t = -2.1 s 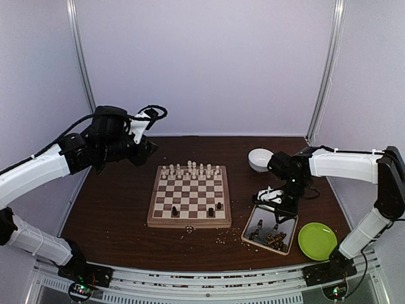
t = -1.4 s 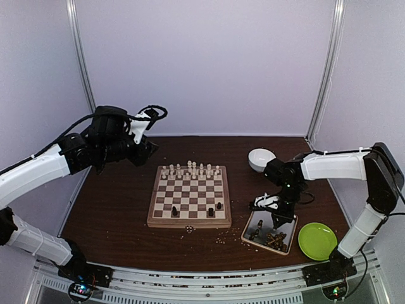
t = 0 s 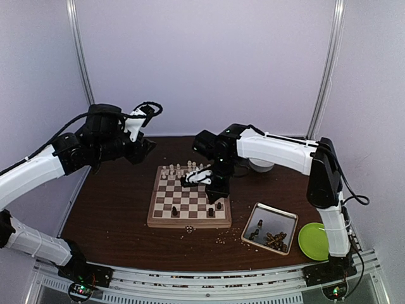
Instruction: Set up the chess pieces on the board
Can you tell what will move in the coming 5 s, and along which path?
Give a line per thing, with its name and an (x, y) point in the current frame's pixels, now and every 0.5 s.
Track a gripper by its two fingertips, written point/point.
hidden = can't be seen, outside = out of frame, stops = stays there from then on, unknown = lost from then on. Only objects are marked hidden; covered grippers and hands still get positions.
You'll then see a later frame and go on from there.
dark chess pawn: (260, 224) (260, 224) (260, 224) (260, 224) (260, 224) (260, 224) (260, 224) (260, 224) (260, 224) (259, 222) (251, 207)
left gripper: (156, 144)/(153, 141) (154, 143)/(151, 140) (154, 143)/(151, 140) (154, 143)/(151, 140) (154, 143)/(151, 140) (156, 145)/(153, 142) (162, 152)/(159, 148) (170, 159)/(166, 155) (170, 159)/(167, 155) (170, 159)/(167, 155) (167, 155)/(164, 152)
right gripper: (209, 201)/(212, 202) (209, 205)/(212, 206) (208, 205)/(211, 206) (208, 205)/(211, 206) (208, 203)/(212, 205) (244, 199)/(248, 201) (257, 207)/(260, 209) (258, 219)/(261, 221) (259, 221)/(261, 223) (258, 220)/(260, 222) (250, 206)/(252, 208)

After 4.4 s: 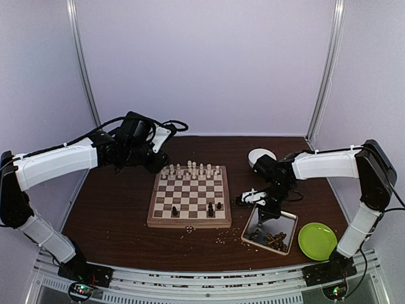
dark chess pawn: (260, 224) (252, 209) (244, 195) (236, 181) (212, 193) (200, 202) (201, 206) stops
left gripper: (170, 159)/(167, 155) (167, 156)/(164, 152) (164, 153)/(161, 149) (161, 150)/(158, 146) (154, 141)/(149, 138) (149, 137)/(144, 134) stops
right gripper: (259, 222)/(261, 224) (251, 208)/(253, 210) (242, 194)/(245, 195) (234, 180)/(236, 181) (211, 192)/(213, 194) (198, 202)/(201, 203) (199, 205)/(202, 206) (199, 206)/(202, 207) (199, 206)/(203, 207) (209, 202)/(213, 204) (236, 211)/(240, 213)

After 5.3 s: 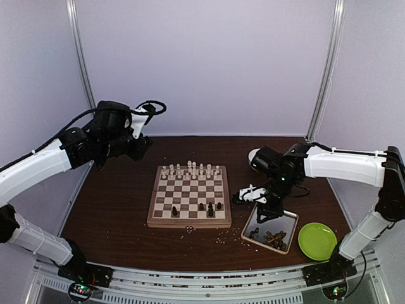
dark chess rook: (252, 234) (252, 234) (251, 234) (249, 235) (249, 231) (244, 216) (234, 207) (221, 207) (220, 210) stops
right gripper: (258, 221)/(261, 223) (250, 234)/(254, 236) (249, 235)/(253, 237) (248, 235)/(251, 237) (247, 230)/(250, 232) (243, 215)/(245, 217) (233, 206)/(235, 207) (220, 206)/(222, 207) (219, 210)/(221, 211) stops

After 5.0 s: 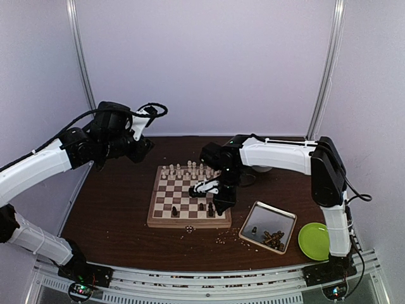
dark chess pawn: (254, 230) (254, 230) (253, 230) (251, 230) (250, 230) (249, 230) (250, 229) (244, 215) (221, 190) (199, 189) (192, 196)
left gripper: (154, 144)/(150, 141) (154, 145)/(151, 141) (157, 147)/(153, 143) (159, 150)/(156, 147) (159, 150)/(156, 147) (160, 151)/(157, 148) (160, 152)/(157, 149) (161, 152)/(158, 149) (159, 150)/(155, 147) (153, 145)/(150, 142) (150, 142)/(147, 139)
right gripper: (218, 212)/(221, 213) (231, 210)/(235, 212) (251, 216)/(254, 218) (253, 227)/(257, 229) (251, 229)/(255, 232) (249, 230)/(252, 232) (249, 228)/(251, 230) (243, 214)/(246, 216) (220, 190)/(222, 192) (198, 188)/(201, 190) (191, 196)/(193, 197)

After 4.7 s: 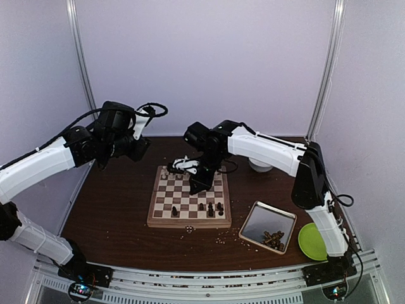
dark chess pawn: (192, 193) (192, 200) (192, 205) stops
left gripper: (151, 143)/(147, 139) (150, 142)/(146, 139) (149, 141)/(146, 138) (149, 141)/(146, 138) (149, 141)/(146, 138) (149, 141)/(146, 138) (179, 168)/(176, 164) (198, 185)/(193, 180) (205, 191)/(201, 186) stops
right gripper: (190, 192)/(193, 194) (191, 199)/(193, 201) (191, 205)/(194, 206) (191, 205)/(194, 206) (190, 205)/(195, 207) (219, 194)/(223, 196) (266, 206)/(269, 209) (279, 225)/(282, 228) (278, 240)/(282, 243) (276, 244)/(280, 246) (275, 243)/(280, 245)

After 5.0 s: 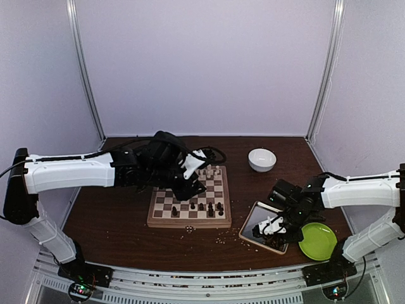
dark chess piece: hidden hidden hidden (273, 236) (271, 231) (271, 222) (262, 183) (213, 175) (185, 200) (183, 195) (185, 195)
left gripper: (206, 189)/(202, 184) (206, 191)/(201, 186) (205, 192)/(201, 187) (206, 194)/(201, 189) (209, 203)/(205, 197) (212, 201)/(207, 196) (205, 173)/(200, 169) (159, 139)/(154, 136) (145, 134)/(137, 132) (140, 129)/(130, 128) (141, 130)/(131, 129)
right gripper: (275, 243)/(280, 245) (274, 242)/(278, 244) (272, 241)/(277, 244) (271, 237)/(274, 239) (270, 229)/(273, 231) (270, 221)/(273, 222) (262, 182)/(264, 184) (212, 173)/(214, 175) (184, 199)/(187, 201) (181, 195)/(184, 196) (183, 195)/(186, 197)

